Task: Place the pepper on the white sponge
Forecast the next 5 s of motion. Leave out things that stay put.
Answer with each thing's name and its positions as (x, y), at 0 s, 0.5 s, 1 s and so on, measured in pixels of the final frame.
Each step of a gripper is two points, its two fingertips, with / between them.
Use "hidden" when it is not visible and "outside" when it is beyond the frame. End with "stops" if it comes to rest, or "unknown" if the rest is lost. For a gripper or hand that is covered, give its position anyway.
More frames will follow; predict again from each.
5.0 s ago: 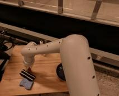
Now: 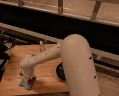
robot's right gripper: (26, 82)/(29, 80) (26, 82)/(29, 80) (26, 82)/(29, 80) (25, 84)/(30, 79) (25, 84)/(30, 79) (25, 84)/(30, 79) (25, 84)/(31, 79) (26, 83)/(30, 79) (26, 83)/(28, 82) (21, 87)/(29, 78) (19, 87)/(30, 76)

